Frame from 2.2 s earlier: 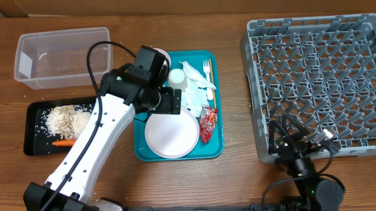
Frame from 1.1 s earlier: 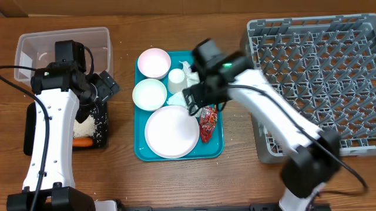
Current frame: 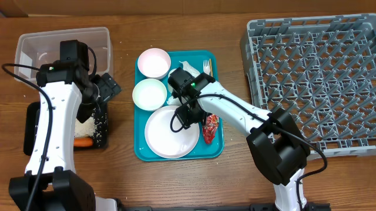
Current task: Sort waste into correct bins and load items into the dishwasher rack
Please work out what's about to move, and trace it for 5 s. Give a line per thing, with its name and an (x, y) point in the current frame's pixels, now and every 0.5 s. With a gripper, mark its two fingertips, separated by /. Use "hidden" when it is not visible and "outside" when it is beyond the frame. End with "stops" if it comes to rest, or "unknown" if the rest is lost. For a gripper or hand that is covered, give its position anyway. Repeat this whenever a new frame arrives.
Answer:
pink plate: (172, 132) (171, 132) (195, 116) (257, 75) (319, 34) (350, 19) (346, 26) (349, 30) (349, 38) (348, 46) (348, 46)
robot's left gripper: (91, 114)/(115, 93) (91, 115)/(115, 95) (91, 116)/(115, 95) (91, 116)/(115, 95) (91, 116)/(115, 96) (91, 115)/(115, 94) (91, 111)/(114, 90) (91, 112)/(115, 92) (91, 112)/(114, 92) (102, 111)/(127, 94) (183, 110)/(211, 112)
robot's right gripper: (185, 125)/(199, 116) (188, 126)/(198, 121) (196, 126)/(197, 126) (203, 108)/(203, 108) (342, 28)/(343, 28) outside outside outside (345, 32)/outside (261, 31)/(287, 38) (304, 19)/(330, 35)

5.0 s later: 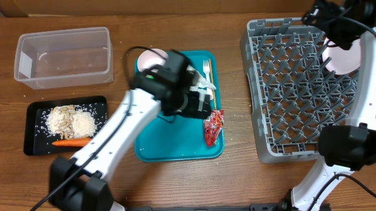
red snack wrapper: (213, 127) (213, 127) (216, 128) (206, 119) (128, 45) (75, 36) (70, 63) stops
large crumpled white napkin: (190, 99) hidden hidden hidden (174, 74) stops
robot's left gripper: (183, 110)/(211, 112) (198, 127)/(217, 127) (206, 127)/(210, 128) (199, 120)/(199, 120) (122, 54)/(122, 54) (60, 39)/(60, 39) (54, 61)/(73, 38) (130, 69)/(156, 54) (130, 80)/(155, 68) (152, 80)/(173, 67) (158, 74)/(167, 69)

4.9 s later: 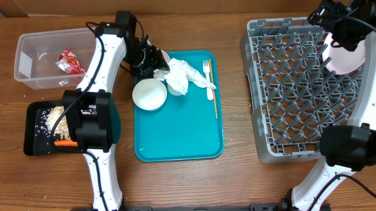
large crumpled white napkin: (174, 75) (170, 59) (93, 29) (88, 50) (86, 58) stops
robot's left gripper: (156, 75)/(169, 68) (162, 53)/(162, 53) (79, 32)/(80, 30) (67, 53)/(85, 34) (173, 61)/(199, 63) (204, 78)/(227, 62) (205, 83)/(221, 66) (203, 87)/(217, 70) (202, 89)/(216, 75) (205, 90)/(215, 79) (205, 89)/(214, 79)

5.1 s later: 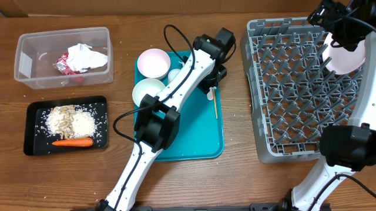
robot's left gripper: (205, 90)/(215, 80) (204, 89)/(214, 79) (203, 90)/(213, 80) (205, 89)/(213, 82) (209, 86)/(210, 85) (209, 85)/(209, 84) (209, 45)/(209, 45) (122, 17)/(122, 17) (52, 59)/(70, 35) (78, 50)/(107, 32) (53, 60)/(78, 36)

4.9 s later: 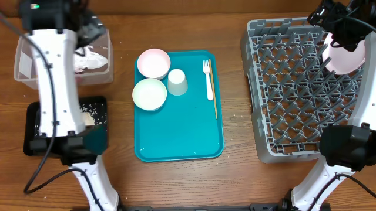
white cup: (177, 81) (177, 81) (177, 81) (177, 81) (177, 81) (176, 83) (176, 83) (175, 82) (175, 82) (183, 82) (265, 65)
robot's left gripper: (64, 56)/(91, 34) (44, 62)/(70, 38) stops
robot's right gripper: (309, 19)/(335, 36) (304, 18)/(328, 37) (260, 17)/(281, 35) (174, 48)/(205, 46) (165, 71)/(192, 68) (160, 82)/(185, 76) (166, 83)/(185, 79) (165, 84)/(185, 79) (165, 81)/(183, 77) (173, 81)/(190, 77) (248, 35)/(267, 39)

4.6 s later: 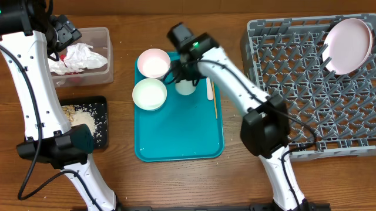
white cup: (186, 81) (285, 61) (343, 77) (345, 99) (338, 103) (339, 103) (339, 102) (340, 101) stops
robot's left gripper: (41, 61)/(70, 40) (41, 61)/(70, 40) (41, 61)/(70, 40) (41, 61)/(70, 40) (54, 60)/(81, 37) (58, 58)/(86, 37) (58, 58)/(86, 37) (58, 58)/(86, 37) (58, 58)/(86, 37) (86, 53)/(115, 37) (96, 66)/(125, 54)
robot's right gripper: (179, 77)/(195, 74) (274, 31)/(294, 37) (360, 67)/(375, 82) (355, 80)/(374, 101) (339, 77)/(356, 94) (341, 99)/(346, 105) (350, 90)/(357, 98) (345, 97)/(352, 104) (348, 95)/(355, 103) (316, 58)/(334, 78) (222, 49)/(247, 55)

